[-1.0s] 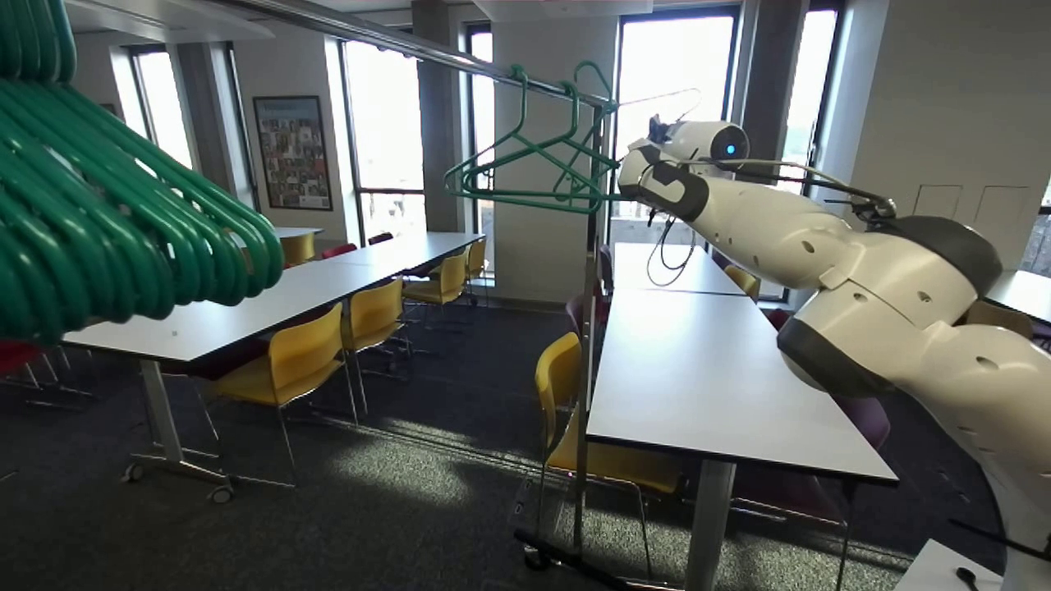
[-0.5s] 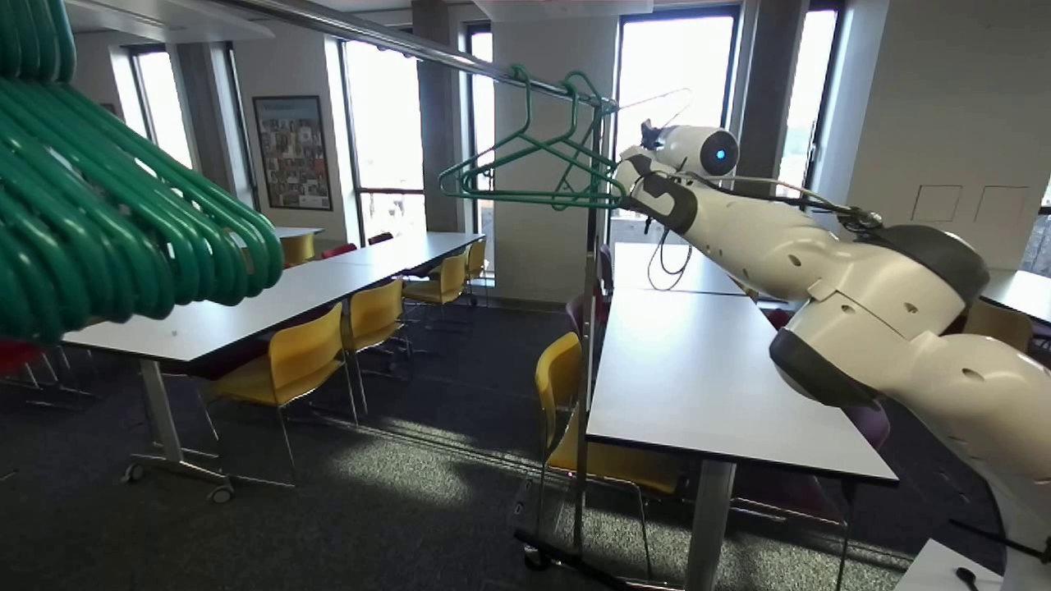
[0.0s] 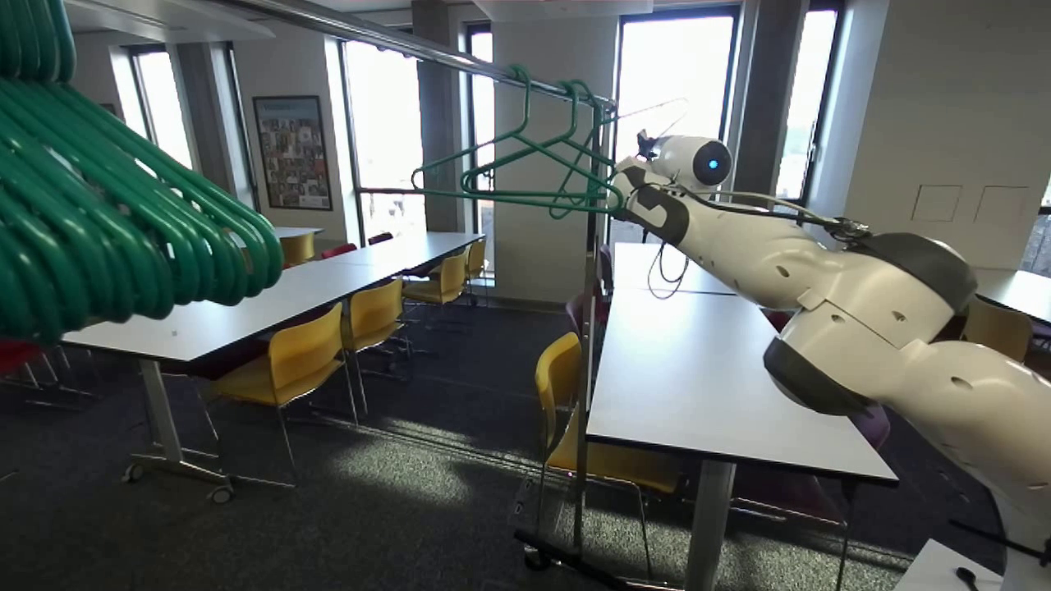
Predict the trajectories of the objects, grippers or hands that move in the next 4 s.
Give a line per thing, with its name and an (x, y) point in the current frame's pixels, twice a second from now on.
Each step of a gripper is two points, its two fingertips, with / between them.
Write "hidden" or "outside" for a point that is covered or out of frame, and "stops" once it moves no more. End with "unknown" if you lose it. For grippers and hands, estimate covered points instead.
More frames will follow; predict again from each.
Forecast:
gripper: (643, 150)/(641, 147) (646, 159)/(642, 153) (638, 181)/(625, 156) (629, 198)/(621, 162) (651, 263)/(643, 228) (700, 338)/(680, 308) (718, 343)/(689, 313) (746, 359)/(707, 331) (769, 367)/(727, 347)

